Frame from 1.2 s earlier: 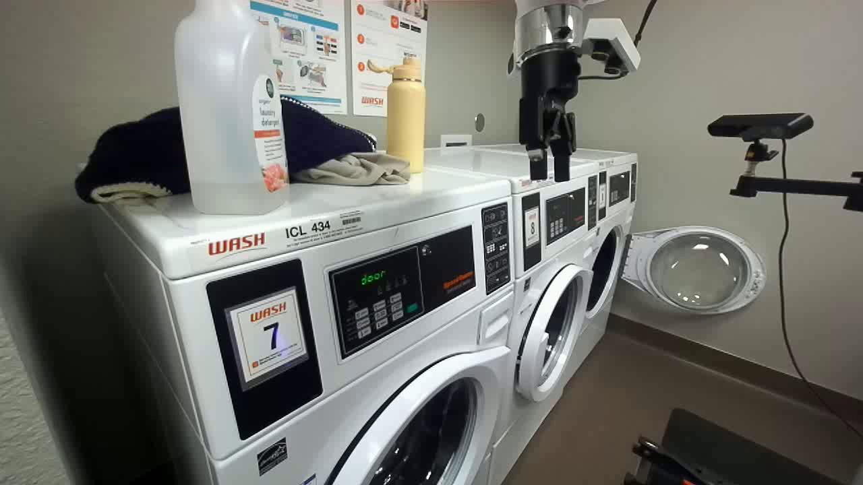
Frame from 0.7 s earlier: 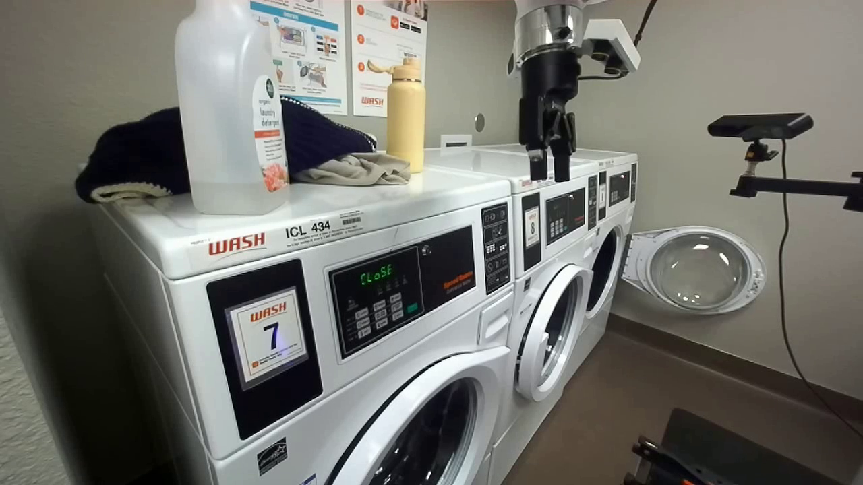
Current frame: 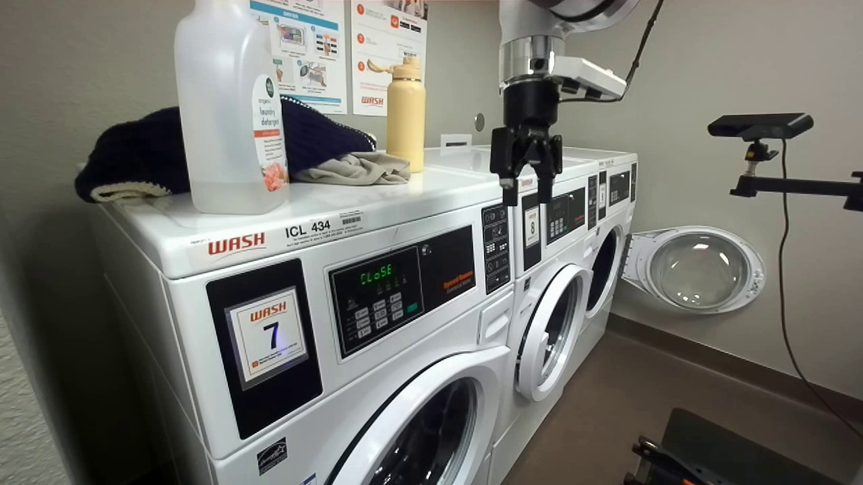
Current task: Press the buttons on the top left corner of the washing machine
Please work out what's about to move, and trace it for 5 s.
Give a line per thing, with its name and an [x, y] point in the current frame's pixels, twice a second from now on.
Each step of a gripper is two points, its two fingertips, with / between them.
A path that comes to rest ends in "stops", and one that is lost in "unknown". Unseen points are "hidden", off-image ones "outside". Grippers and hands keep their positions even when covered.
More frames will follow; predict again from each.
gripper: [542, 203]/[511, 206] [514, 249]/[474, 254] [483, 276]/[439, 278] [447, 317]/[408, 318] [419, 348]/[407, 350] [404, 345]/[404, 345] [408, 334]/[406, 335] [405, 345]/[403, 346] [420, 324]/[419, 325] [418, 312]/[417, 312] [408, 320]/[408, 320]

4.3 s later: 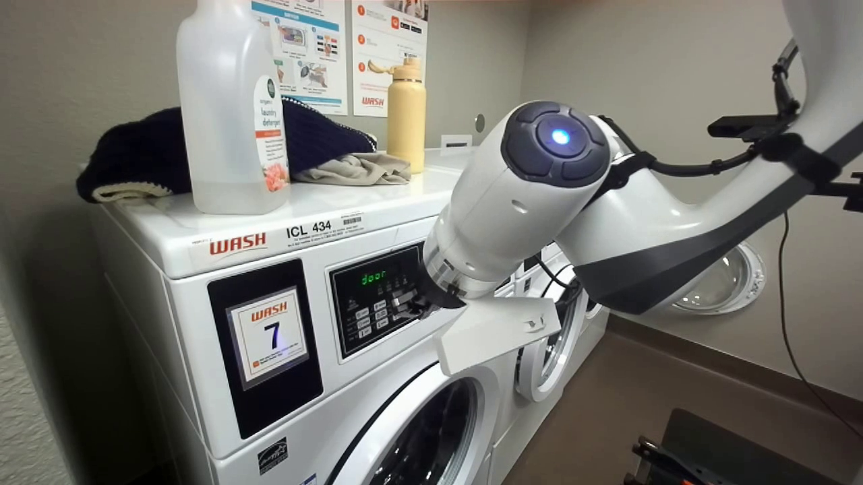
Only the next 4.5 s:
gripper: [421, 311]/[420, 312] [408, 321]/[407, 321] [409, 320]/[408, 321] [415, 329]/[415, 330] [405, 322]/[404, 322] [396, 322]/[395, 323] [394, 318]/[394, 319] [394, 318]/[394, 319] [390, 321]/[389, 322] [347, 333]/[346, 334]

